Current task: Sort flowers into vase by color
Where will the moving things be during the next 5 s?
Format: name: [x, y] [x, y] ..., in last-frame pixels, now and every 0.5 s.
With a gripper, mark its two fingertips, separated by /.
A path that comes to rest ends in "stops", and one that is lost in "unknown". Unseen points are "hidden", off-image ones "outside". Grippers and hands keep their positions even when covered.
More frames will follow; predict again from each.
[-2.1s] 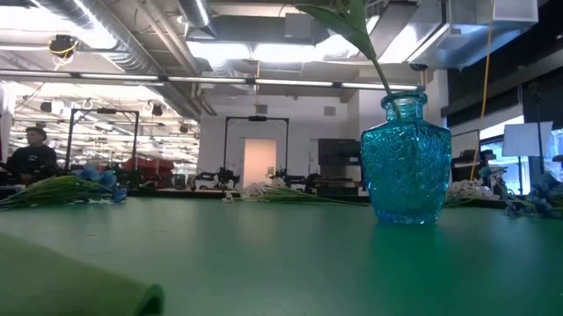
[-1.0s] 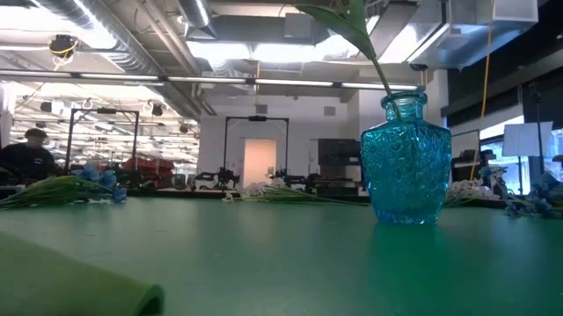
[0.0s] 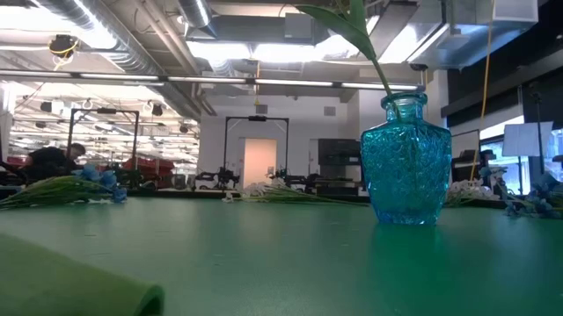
green stem with broad leaves: hidden hidden hidden [410, 45] [402, 60] [379, 66] stops
white flower bunch: [456, 194] [456, 194] [456, 194] [456, 194] [456, 194] [456, 194] [456, 194] [451, 194] [429, 195] [404, 169] [394, 98]
robot's left gripper: outside outside outside outside [249, 14]/[254, 4] [226, 52]/[231, 48] [221, 61]/[226, 58] [193, 60]/[196, 58] [194, 49]/[197, 46] [189, 39]/[191, 35] [200, 24]/[203, 16]
robot's right gripper: outside outside outside outside outside [429, 65]/[453, 80] [411, 172]/[440, 176] [421, 203]/[443, 205] [404, 198]/[412, 199] [392, 203]/[421, 204] [375, 156]/[377, 156]

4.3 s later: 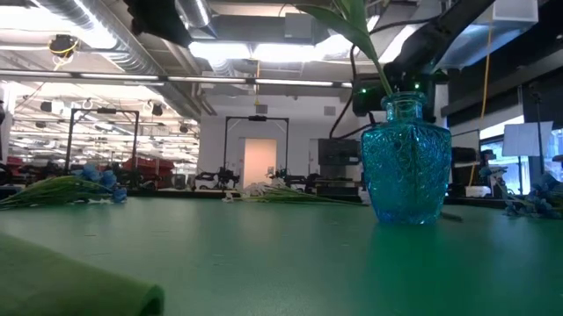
white flower bunch: [407, 197] [398, 126] [389, 55] [375, 31] [378, 34] [383, 43] [386, 48] stops
white flower bunch: [278, 194] [278, 194] [278, 194] [278, 194] [278, 194] [278, 194] [278, 194] [278, 194] [278, 194] [315, 195] [352, 195]
robot's left gripper: [188, 47]/[190, 43] [191, 36]/[194, 31] outside outside outside [164, 7]/outside [152, 18]/[154, 8] [157, 26]/[161, 18] [166, 23]/[170, 18] [184, 1]/outside outside
robot's right gripper: [394, 198]/[419, 200] [397, 203]/[404, 203] [349, 38]/[350, 39] outside outside outside [419, 1]/[425, 19] [322, 113]/[334, 119] [322, 197]/[333, 196] [367, 197]/[368, 197] [405, 167]/[409, 168]

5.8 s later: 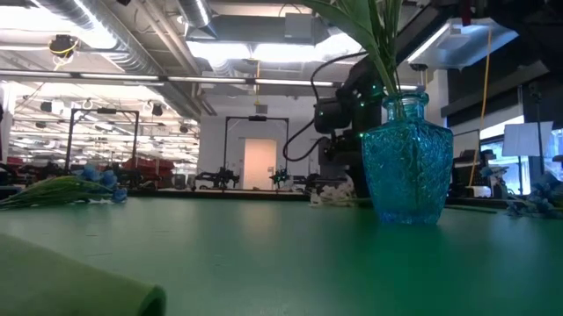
white flower bunch: [376, 197] [314, 90] hidden hidden hidden hidden [439, 7] [423, 26] [420, 36] [424, 41] [431, 44]
robot's left gripper: outside outside outside outside outside outside outside outside outside outside [188, 1]/outside
robot's right gripper: [360, 207]/[367, 207] [307, 116]/[308, 116] outside outside outside outside outside outside outside outside [448, 2]/[421, 29]

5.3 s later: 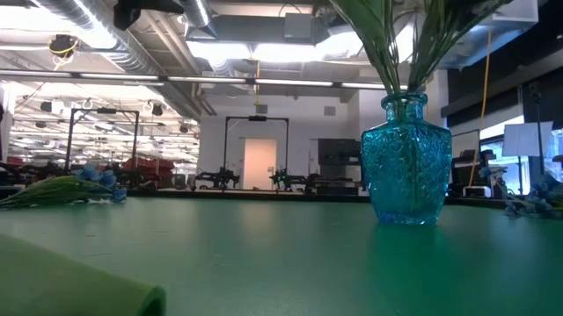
blue flower bunch: [65, 189] [65, 189] [65, 189] [75, 186] [99, 180] [167, 35] hidden hidden hidden hidden hidden
robot's left gripper: [184, 13]/[186, 2] [156, 81]/[163, 77] [85, 145]/[96, 148] [54, 194]/[68, 197] [104, 176]/[104, 176] [166, 29]/[166, 29] outside outside outside outside outside
robot's right gripper: outside/[425, 27] outside/[451, 7] outside outside outside outside outside outside outside outside outside

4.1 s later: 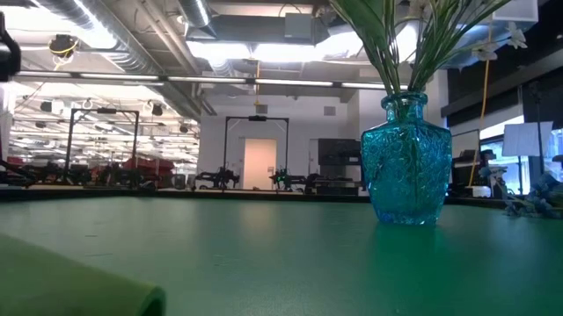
blue flower bunch: hidden hidden hidden hidden hidden [419, 29] [420, 37] [423, 43] stops
robot's right gripper: outside outside outside outside outside outside outside outside outside [442, 68]/[461, 68] [499, 148]/[514, 149]

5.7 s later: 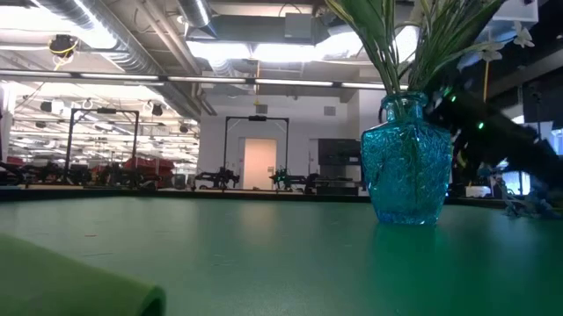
blue flower bunch: [538, 199] [523, 200] [383, 118] hidden hidden hidden hidden hidden hidden hidden hidden
robot's right gripper: outside [535, 220]/[538, 217] [376, 128]/[376, 128] outside outside outside outside outside outside outside outside

